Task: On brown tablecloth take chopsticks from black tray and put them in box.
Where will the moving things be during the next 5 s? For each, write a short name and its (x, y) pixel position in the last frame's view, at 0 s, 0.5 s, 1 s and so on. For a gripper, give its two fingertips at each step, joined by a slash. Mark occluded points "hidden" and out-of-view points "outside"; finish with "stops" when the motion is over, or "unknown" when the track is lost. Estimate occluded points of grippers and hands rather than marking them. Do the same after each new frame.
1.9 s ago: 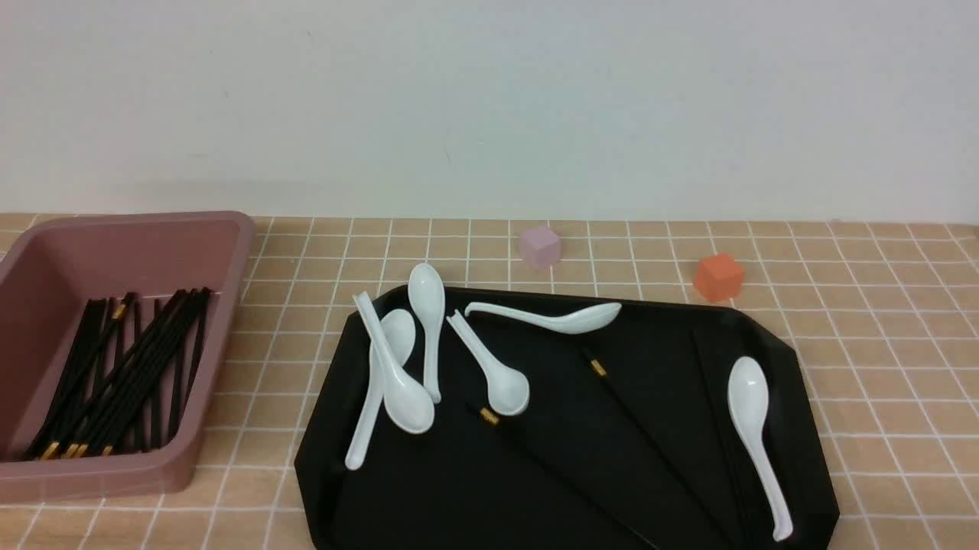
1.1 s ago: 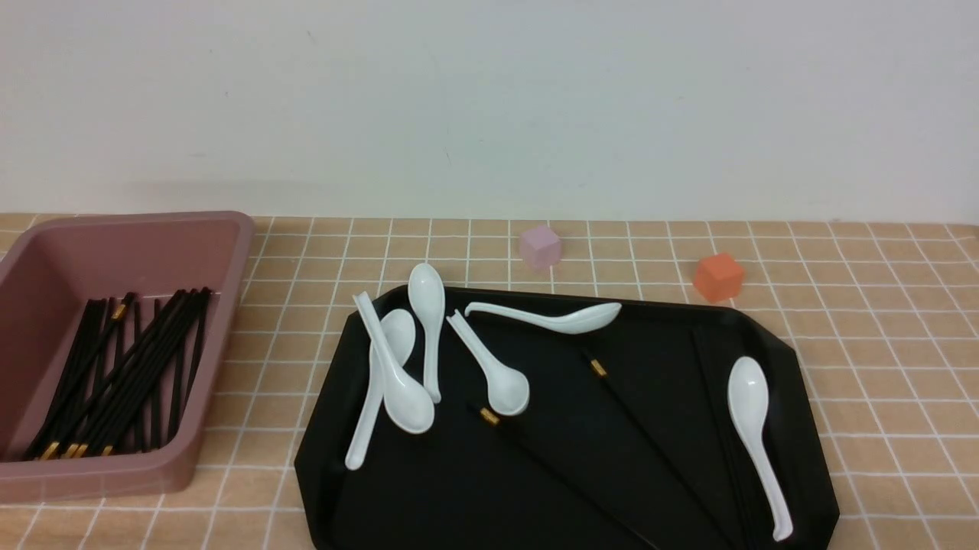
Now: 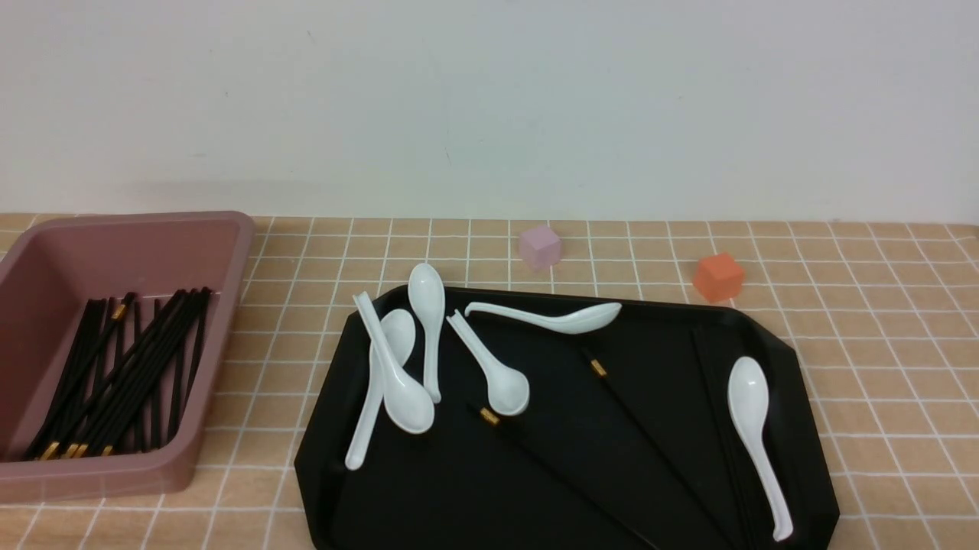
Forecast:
black chopstick with gold band: (659, 448) (659, 448) (659, 448) (659, 448) (659, 448) (659, 448) (650, 452) (603, 471) (593, 475) (595, 478) (624, 464)
black chopstick with gold band: (564, 477) (564, 477) (564, 477) (564, 477) (564, 477) (564, 477) (564, 478) (564, 482) (564, 483) (580, 480) (619, 463)
robot's right gripper: outside outside outside (789, 503)/(817, 494) (636, 462)/(694, 430) (598, 454)/(655, 426) (601, 466)/(653, 446) (563, 511)/(615, 486) (570, 530)/(615, 486) (608, 505)/(617, 495) (632, 485)/(641, 474)

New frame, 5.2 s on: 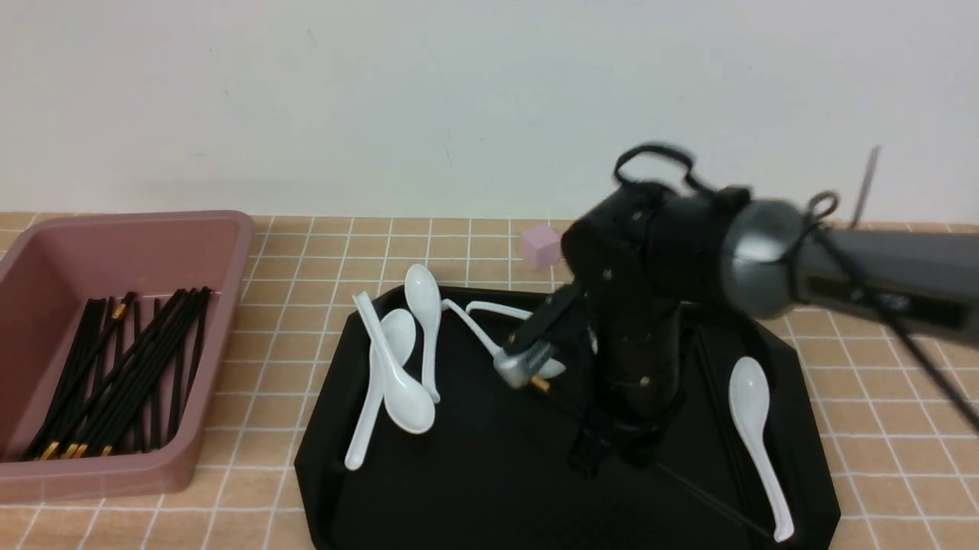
black chopstick with gold band: (642, 454) (584, 368) (404, 368) (224, 367) (115, 368) stops
black chopstick with gold band: (638, 452) (575, 362) (393, 366) (210, 369) (96, 371) (83, 371) stops
white soup spoon: (505, 342) (480, 359) (488, 356) (496, 352) stops
robot's right gripper: (633, 459)/(642, 448) (601, 390)/(611, 380) (181, 215)/(198, 218) (90, 293)/(109, 294) (75, 324)/(116, 320) (368, 179)/(368, 179) (693, 69)/(694, 68) (948, 385)/(949, 383) (849, 507)/(850, 505) (883, 516)/(886, 512) outside

